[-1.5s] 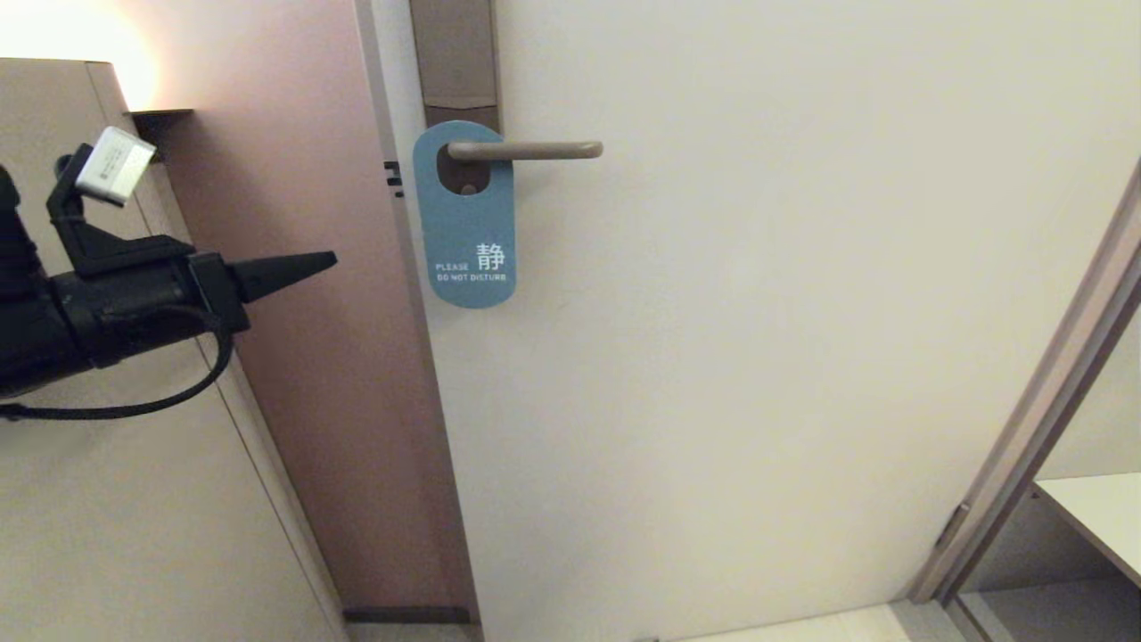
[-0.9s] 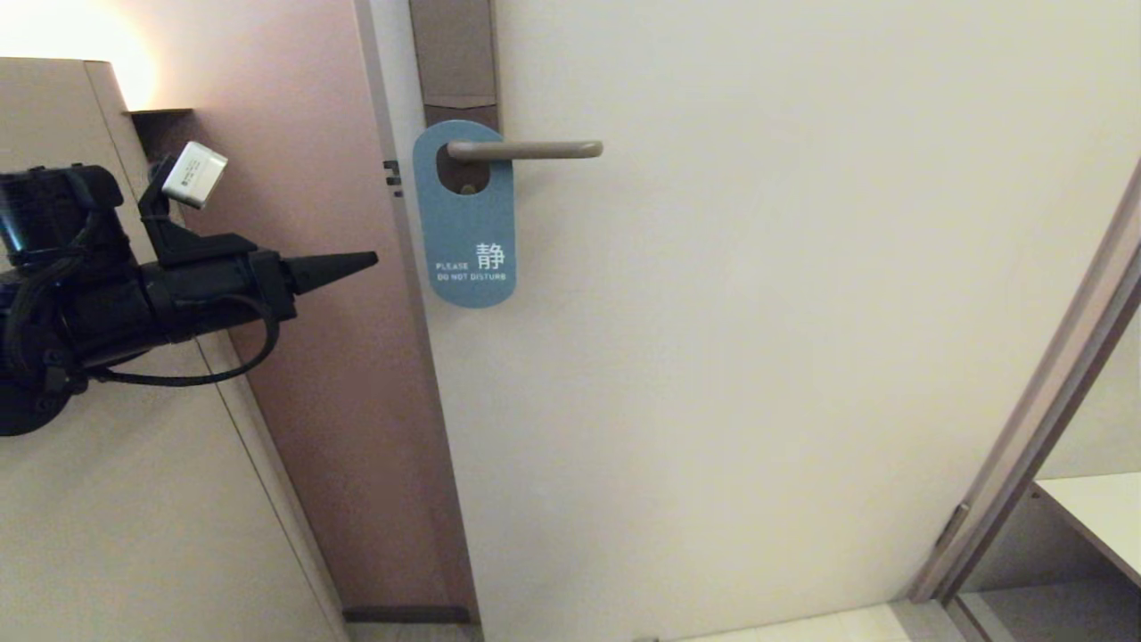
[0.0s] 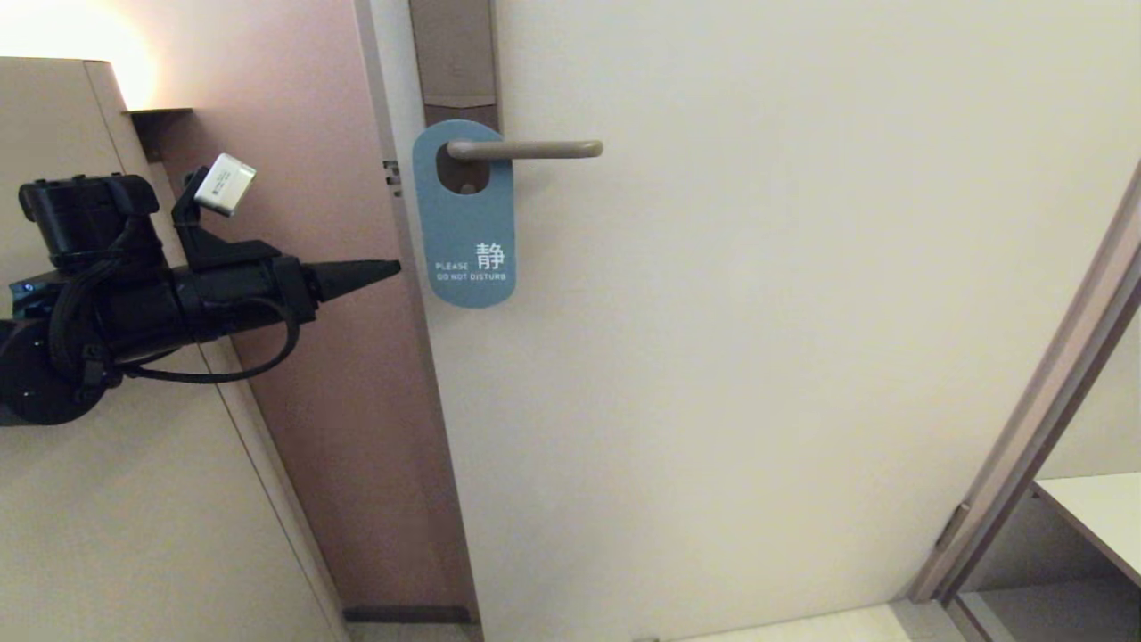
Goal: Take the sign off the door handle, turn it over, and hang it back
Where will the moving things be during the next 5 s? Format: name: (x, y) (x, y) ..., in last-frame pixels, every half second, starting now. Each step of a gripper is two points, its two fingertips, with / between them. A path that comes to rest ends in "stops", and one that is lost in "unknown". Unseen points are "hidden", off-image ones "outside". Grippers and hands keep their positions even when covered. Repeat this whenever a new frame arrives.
robot's left gripper: (379, 270)/(395, 272) (387, 273)/(412, 277) (406, 251)/(431, 257) (429, 242)/(453, 246) (447, 244)/(472, 250) (453, 246)/(477, 253) (475, 250)/(500, 258) (476, 243)/(502, 252) (492, 237)/(518, 246) (492, 236)/(519, 246) (494, 227)/(511, 234)

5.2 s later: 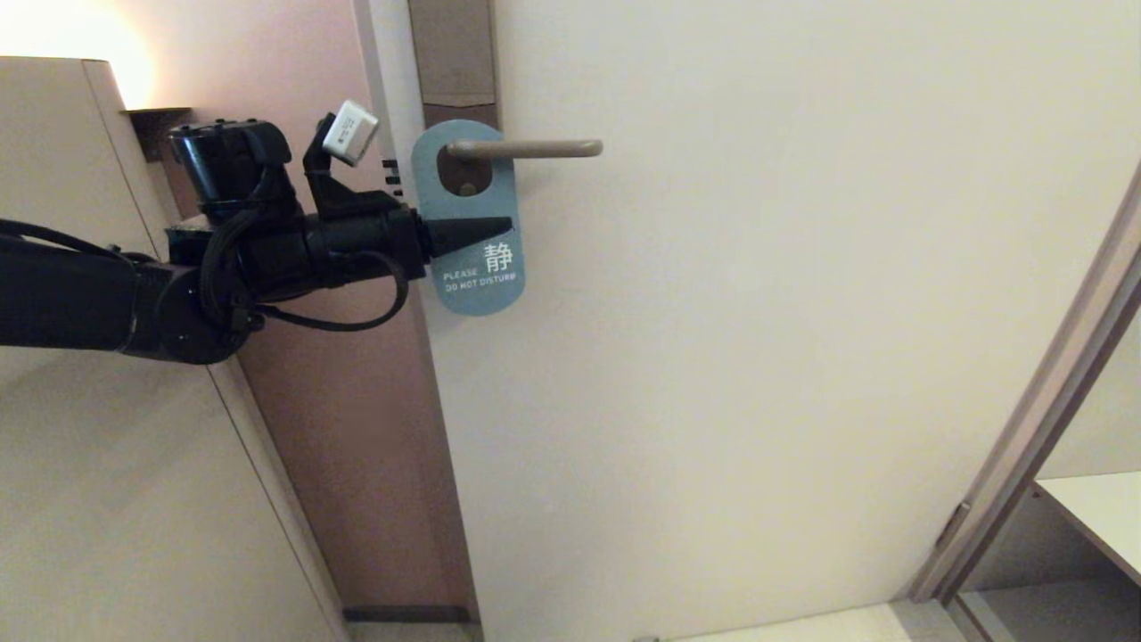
blue do-not-disturb sign: (471, 218) (469, 217) (467, 216) (466, 215) (472, 213) (479, 212) (480, 212) (494, 207) (504, 207) (516, 215) (526, 216)
robot's left gripper: (495, 225)/(506, 229) (494, 213)/(495, 213) (489, 209)/(490, 209) (498, 223)/(499, 224) (498, 221)/(499, 222) (505, 224)/(507, 225) (499, 221)/(501, 221) (518, 217)/(521, 217) (522, 215)/(525, 215) (531, 232)/(533, 232) (544, 231)/(546, 232)

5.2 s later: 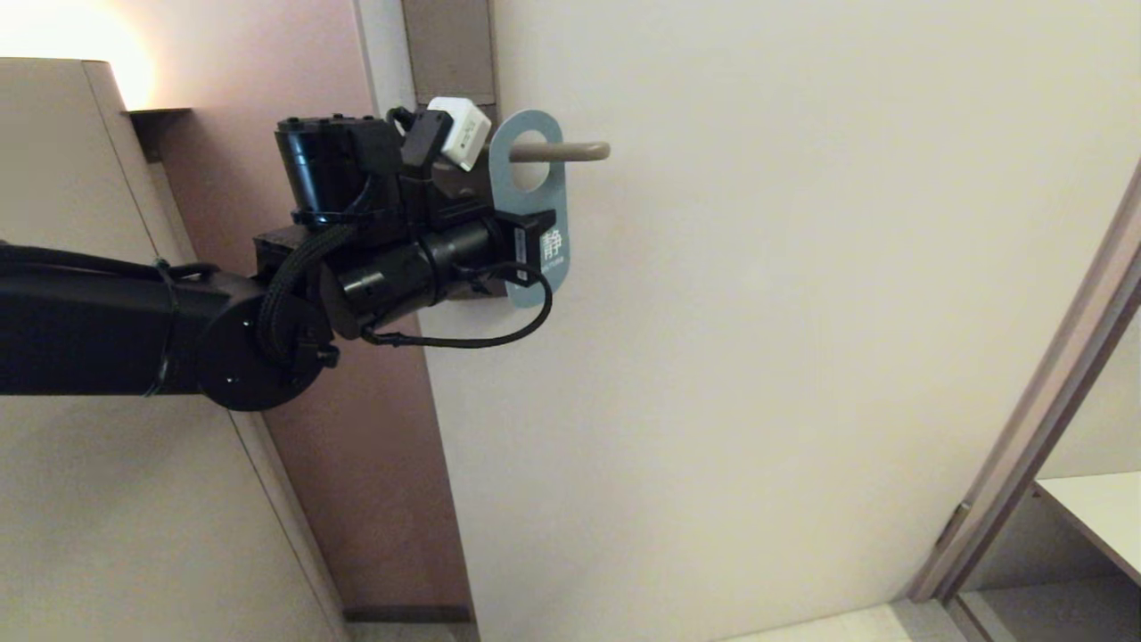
blue do-not-disturb sign: (530, 209) (538, 210) (549, 200) (558, 197) (567, 198) (576, 201) (585, 203) (602, 192) (621, 183) (655, 196) (692, 245)
robot's left gripper: (547, 220)/(549, 221) (553, 224)/(555, 224) (558, 208)/(560, 208) (568, 205)/(570, 206) (593, 214)/(595, 214) (595, 212)/(598, 213) (605, 212)/(607, 213) (622, 208)/(624, 209) (635, 190)/(638, 191) (675, 212)/(677, 213) (716, 259)/(718, 260)

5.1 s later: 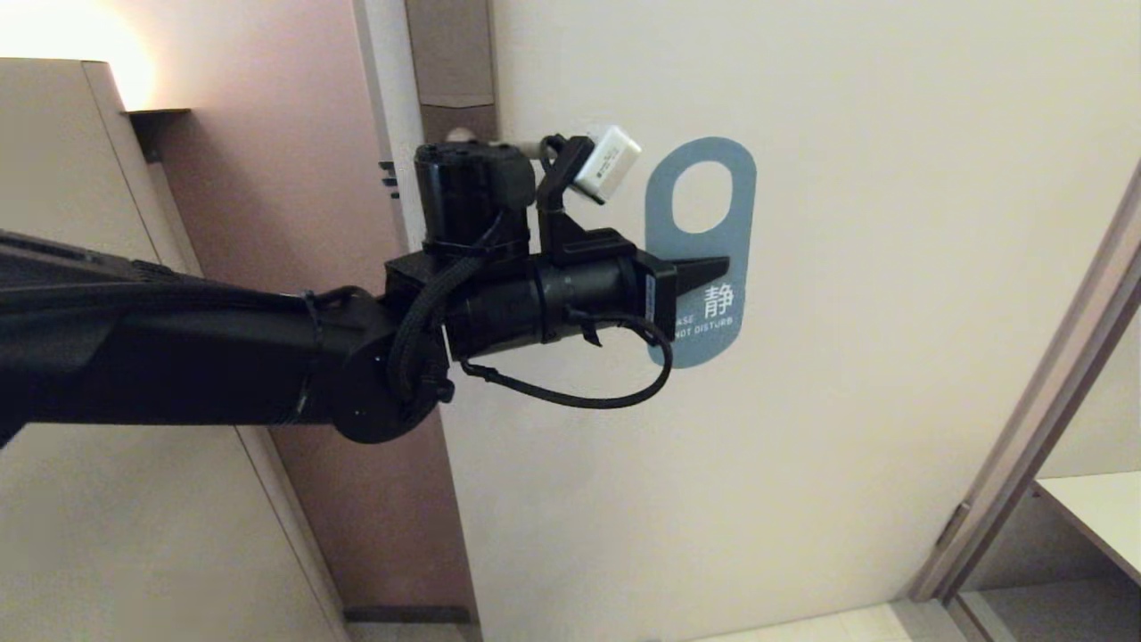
blue do-not-disturb sign: (697, 253) (705, 285) (730, 298) (755, 309) (776, 321) (794, 334) (811, 348) (815, 342) (824, 337) (854, 343) (884, 349)
robot's left gripper: (717, 267)/(720, 268) (723, 299)/(725, 300) (733, 295)/(736, 296) (761, 318)/(763, 320) (814, 334)/(817, 335) (833, 355)/(836, 357) (833, 364)/(835, 365) (836, 358)/(839, 360) (855, 355)/(858, 357) (878, 374)/(881, 376) (920, 356)/(923, 357)
robot's right gripper: outside outside outside (1089, 519)/(1091, 518) (987, 481)/(988, 480) (949, 462)/(950, 461) (918, 461)/(935, 430) (892, 495)/(913, 439) (879, 479)/(897, 408) (868, 476)/(884, 392) (871, 491)/(880, 395)

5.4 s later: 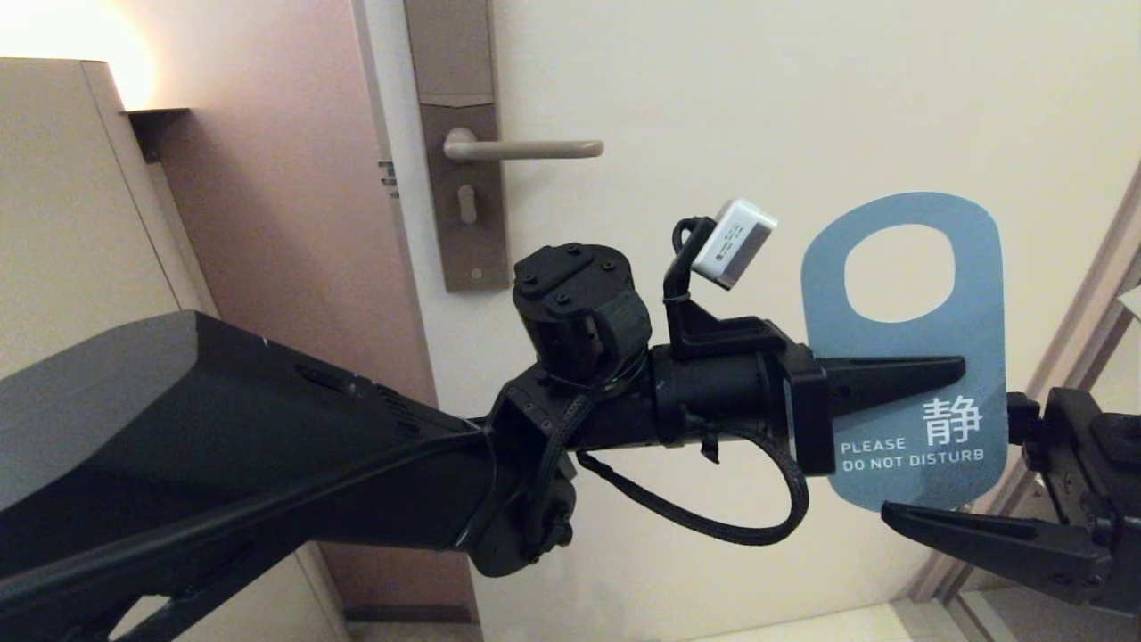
blue do-not-disturb sign: (907, 353) (910, 360) (910, 368) (907, 373) (904, 376) (902, 384) (907, 385) (913, 382) (916, 378) stops
robot's left gripper: (937, 369)/(941, 371) (945, 377)/(949, 379) (942, 389)/(946, 391) (938, 398)/(942, 400) (906, 384)/(974, 424) (823, 381)/(909, 435) (725, 360)/(802, 410) (627, 362)/(685, 426) (564, 370)/(584, 392) (370, 406)/(371, 407) (218, 455)/(220, 455)
robot's right gripper: (882, 501)/(884, 398) (889, 505)/(890, 406) (889, 457)/(890, 451) (887, 456)/(887, 453) (885, 462)/(885, 459) (884, 464)/(884, 461) (891, 466)/(891, 464) (897, 460)/(897, 458) (899, 459)/(899, 457) (902, 450)/(903, 448) (903, 449)/(903, 447)

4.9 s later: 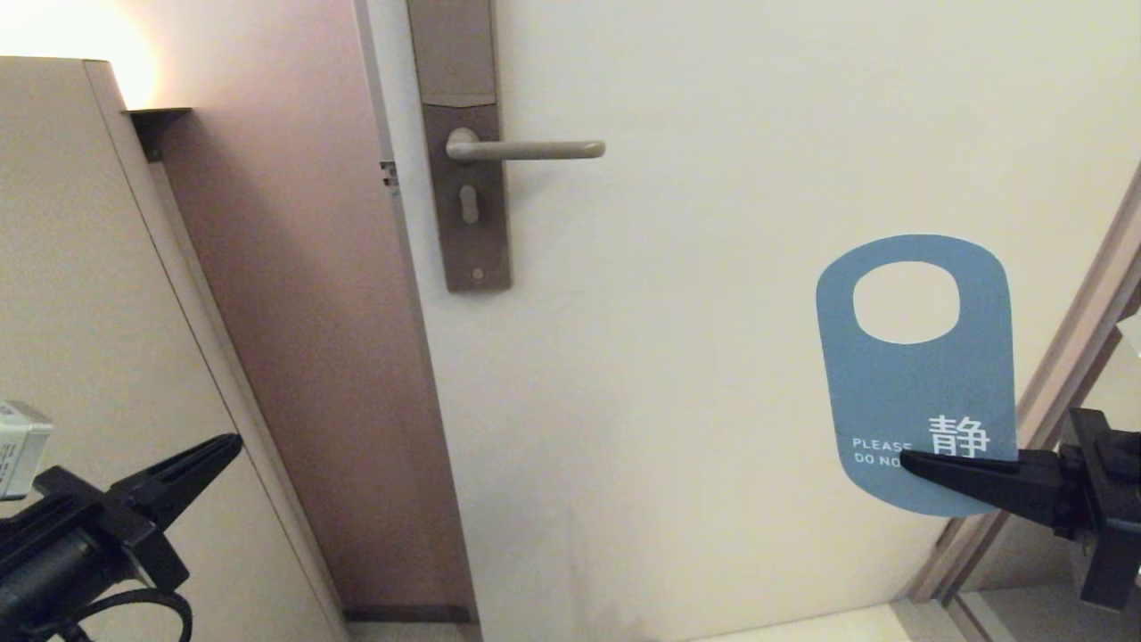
blue do-not-disturb sign: (920, 374) (923, 372) (936, 372) (962, 385) (977, 382) (988, 373) (991, 365) (985, 365) (957, 338) (914, 290) (847, 218)
robot's left gripper: (234, 447)/(236, 447) (141, 500)/(143, 500) (109, 628)/(112, 629) outside outside outside outside outside stops
robot's right gripper: (903, 449)/(903, 447) (905, 446)/(906, 444) (916, 437)/(916, 435) (946, 453)/(947, 451) (956, 449)/(957, 447) (965, 441)/(966, 439) (965, 438)/(967, 436) (960, 434)/(961, 432) (942, 405)/(944, 403) (891, 349)/(892, 348) (826, 282)/(827, 280)

